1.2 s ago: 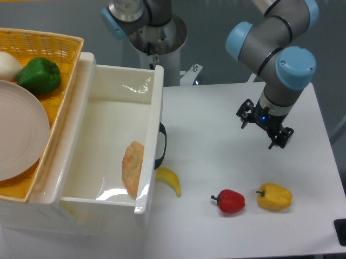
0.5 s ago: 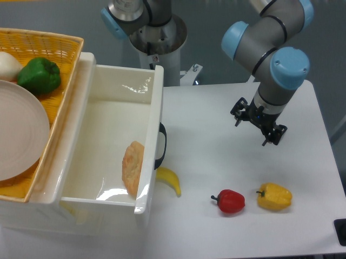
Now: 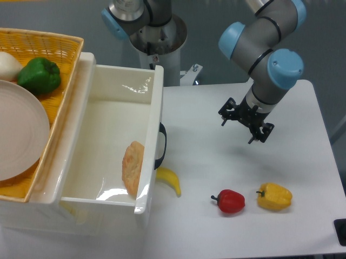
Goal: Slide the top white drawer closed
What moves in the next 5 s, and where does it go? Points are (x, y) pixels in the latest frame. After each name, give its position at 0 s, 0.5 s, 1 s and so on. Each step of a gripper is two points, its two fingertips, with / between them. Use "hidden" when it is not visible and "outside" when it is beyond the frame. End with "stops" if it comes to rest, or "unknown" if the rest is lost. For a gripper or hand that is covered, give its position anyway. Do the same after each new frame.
white drawer with black handle: (112, 141) (112, 141) (112, 141) (112, 141) (112, 141) (112, 141) (110, 141) (107, 141) (100, 141) (90, 141) (81, 141)
flat golden bread: (134, 168) (134, 168) (134, 168) (134, 168) (134, 168) (133, 168) (131, 168) (129, 168) (121, 168) (112, 168) (102, 168)
gripper: (248, 141)/(224, 125) (227, 143)/(212, 136) (206, 145)/(203, 144) (189, 145)/(186, 144) (177, 148)/(174, 147) (172, 146)/(169, 145) (169, 146)/(166, 145) (164, 145)/(161, 144) (157, 145)/(154, 144) (149, 145)/(146, 144) (140, 145)/(136, 144)

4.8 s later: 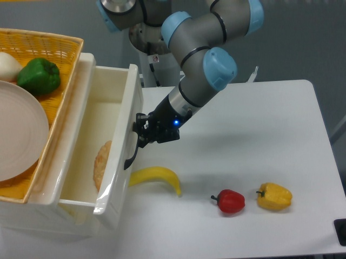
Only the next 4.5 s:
white drawer with black handle: (84, 141) (75, 140) (65, 140) (59, 140) (55, 140) (51, 140) stops
flat golden bread: (105, 168) (96, 168) (90, 168) hidden hidden hidden hidden hidden hidden hidden
gripper: (142, 146)/(139, 144) (134, 145)/(130, 143) (123, 143)/(120, 142) (118, 144)/(115, 143) (111, 144)/(107, 143) (107, 144)/(103, 143) (125, 148)/(115, 145) (179, 144)/(159, 138) (232, 128)/(201, 125) (274, 110)/(243, 103)

